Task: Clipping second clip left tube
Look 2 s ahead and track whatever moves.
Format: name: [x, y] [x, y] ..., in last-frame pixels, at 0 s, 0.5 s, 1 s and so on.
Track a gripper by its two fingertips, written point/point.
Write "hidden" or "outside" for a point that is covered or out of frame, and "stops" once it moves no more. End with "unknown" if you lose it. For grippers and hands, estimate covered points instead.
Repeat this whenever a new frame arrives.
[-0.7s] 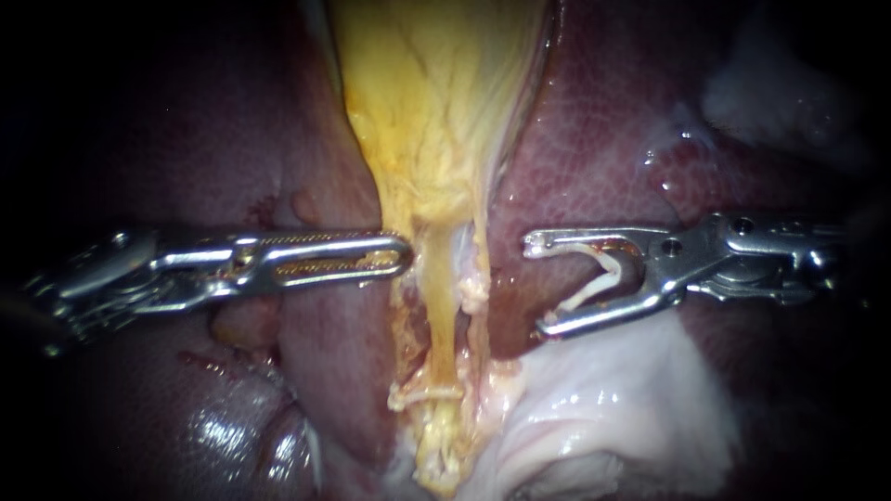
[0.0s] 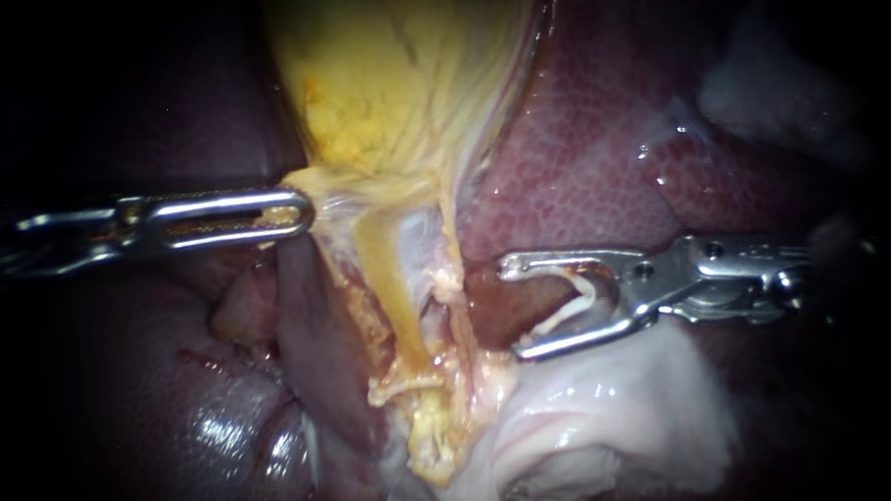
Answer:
white surgical clip: [560, 301] [473, 351] [438, 372] [404, 414] [388, 409]
white surgical clip: [406, 387] [401, 390] [396, 396] [384, 415] [379, 420]
right gripper: [500, 264]/[515, 355] [422, 313]/[434, 395] [391, 340]/[397, 419] [356, 388]/[371, 461] [334, 399]/[348, 443]

